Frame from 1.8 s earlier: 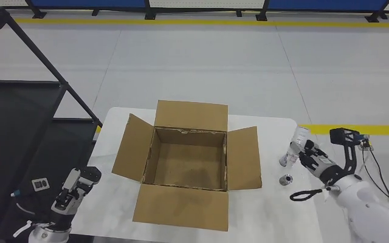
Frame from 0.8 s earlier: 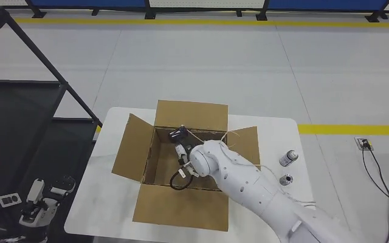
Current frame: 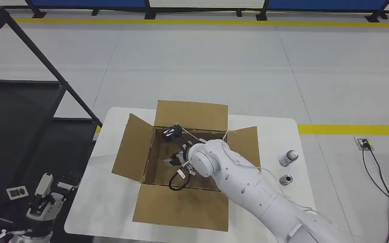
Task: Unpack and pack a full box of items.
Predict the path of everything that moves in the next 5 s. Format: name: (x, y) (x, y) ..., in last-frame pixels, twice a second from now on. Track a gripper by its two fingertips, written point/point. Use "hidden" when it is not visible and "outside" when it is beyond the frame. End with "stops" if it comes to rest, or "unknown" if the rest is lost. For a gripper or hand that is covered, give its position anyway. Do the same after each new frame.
small metal cylinder: (286, 180) hidden hidden hidden (288, 156) (238, 153) (199, 152) hidden hidden (198, 156) (198, 156)
robot's left gripper: (76, 173)/(47, 176) (86, 171)/(62, 173) (97, 169)/(77, 171) (97, 170)/(78, 171) (95, 170)/(76, 171) (83, 172)/(59, 174) (75, 173)/(47, 174) (75, 171)/(48, 173) (80, 172)/(54, 173) (86, 171)/(62, 173) (95, 169)/(76, 171)
robot's right gripper: (163, 163)/(190, 145) (238, 152)/(276, 146) (279, 176)/(311, 183) (275, 176)/(296, 181) (287, 151)/(294, 152) (210, 146)/(217, 143) (197, 151)/(203, 149) (192, 155)/(204, 149) (182, 147)/(196, 140) (254, 133)/(292, 137) (277, 151)/(312, 161)

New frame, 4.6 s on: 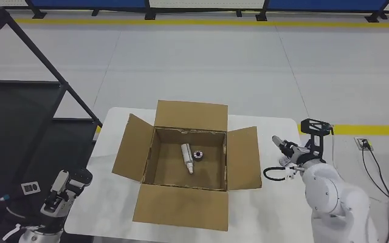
spray can: (289, 158) (288, 154) (287, 150) (270, 152) (241, 157) (212, 163) (200, 165) stops
clear tape strip: (106, 160) (106, 160) (106, 160) (106, 160) (106, 160) (106, 160) (106, 160) (106, 160) (112, 160) (115, 160) (115, 160)
robot's left gripper: (87, 171)/(64, 173) (96, 169)/(77, 171) (93, 170)/(74, 172) (95, 171)/(76, 173) (85, 174)/(61, 176) (86, 172)/(63, 174) (90, 171)/(69, 172) (104, 172)/(99, 169) (127, 168)/(129, 169) (151, 172)/(161, 174) (155, 171)/(166, 170)
robot's right gripper: (271, 137)/(309, 145) (277, 151)/(311, 161) (286, 152)/(296, 155) (270, 136)/(280, 136) (203, 160)/(212, 154) (196, 164)/(203, 159) (187, 169)/(211, 154) (206, 155)/(238, 142) (269, 160)/(290, 157) (237, 163)/(250, 152) (205, 164)/(218, 150)

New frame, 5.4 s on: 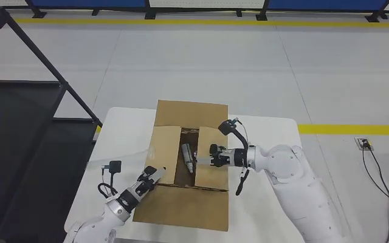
robot's left gripper: (154, 170)/(165, 168) (158, 169)/(172, 166) (160, 169)/(174, 166) (128, 171)/(128, 168) (138, 215)/(146, 218) (148, 216)/(148, 225) (145, 192)/(138, 197) (152, 173)/(155, 171) (161, 168)/(173, 163) (164, 166)/(180, 160) (165, 162)/(179, 156)
robot's right gripper: (197, 161)/(212, 150) (188, 160)/(206, 150) (187, 160)/(206, 149) (199, 144)/(214, 137) (222, 111)/(229, 117) (225, 98)/(236, 112) (220, 104)/(226, 117) (219, 106)/(220, 114) (209, 119)/(215, 126) (206, 124)/(213, 143) (201, 138)/(210, 154)

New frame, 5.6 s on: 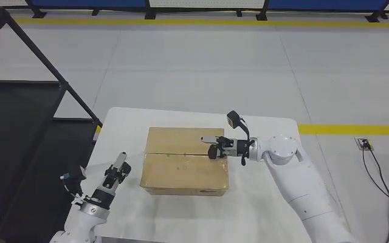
clear tape strip: (113, 165) (113, 165) (112, 163) (109, 155) (103, 144) (103, 135) (120, 129) (136, 128) (146, 128) (155, 130) (172, 136)
robot's left gripper: (124, 164)/(124, 153) (127, 177)/(122, 157) (128, 166)/(117, 144) (115, 152)/(97, 136) (100, 141)/(79, 127) (100, 132)/(85, 120) (118, 124)/(113, 113) (142, 125)/(148, 115) (153, 126)/(162, 117) (163, 127)/(177, 119) (175, 133)/(193, 126)
robot's right gripper: (202, 138)/(210, 152) (202, 138)/(210, 152) (202, 138)/(210, 152) (202, 138)/(210, 152) (202, 138)/(210, 152) (202, 139)/(210, 153) (208, 142)/(215, 157) (215, 140)/(217, 154) (222, 138)/(220, 152) (218, 132)/(218, 151) (223, 132)/(221, 150)

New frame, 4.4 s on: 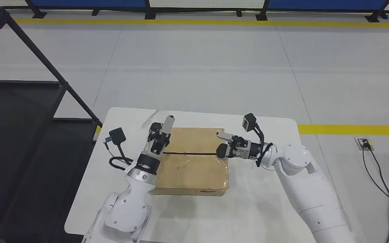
clear tape strip: (151, 129) (172, 135) (173, 137) (173, 137) (173, 137) (173, 137) (173, 136) (174, 136) (175, 139) (175, 142) (176, 142)
robot's left gripper: (160, 126)/(172, 117) (173, 132)/(191, 126) (146, 125)/(148, 114) (129, 137)/(127, 123) (153, 132)/(160, 119) (153, 127)/(164, 111) (170, 127)/(187, 115) (182, 131)/(194, 118) (187, 137)/(197, 126) (191, 140)/(201, 131) (195, 144)/(208, 137)
robot's right gripper: (218, 132)/(218, 151) (221, 132)/(220, 150) (225, 132)/(221, 148) (217, 130)/(217, 144) (219, 134)/(219, 147) (218, 137)/(219, 149) (223, 138)/(222, 150) (223, 138)/(222, 150) (222, 137)/(221, 150) (224, 136)/(222, 149) (227, 136)/(224, 149)

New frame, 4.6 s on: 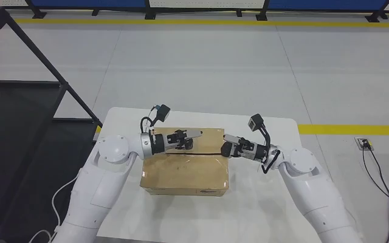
clear tape strip: (175, 142) (176, 142) (176, 142) (177, 142) (176, 140) (176, 139) (177, 139) (179, 137) (182, 139) (183, 143) (184, 147)
robot's left gripper: (191, 141)/(202, 131) (195, 144)/(209, 137) (196, 142)/(212, 137) (191, 142)/(203, 132) (181, 142)/(186, 124) (179, 134)/(183, 114) (191, 130)/(201, 109) (202, 124)/(211, 102) (207, 125)/(217, 107) (213, 134)/(224, 118) (218, 140)/(231, 125)
robot's right gripper: (225, 135)/(222, 149) (228, 136)/(224, 149) (229, 137)/(225, 149) (228, 136)/(224, 149) (230, 135)/(225, 149) (231, 134)/(226, 148) (236, 135)/(229, 148) (237, 135)/(230, 148) (238, 133)/(231, 147) (255, 130)/(240, 142) (261, 133)/(245, 145)

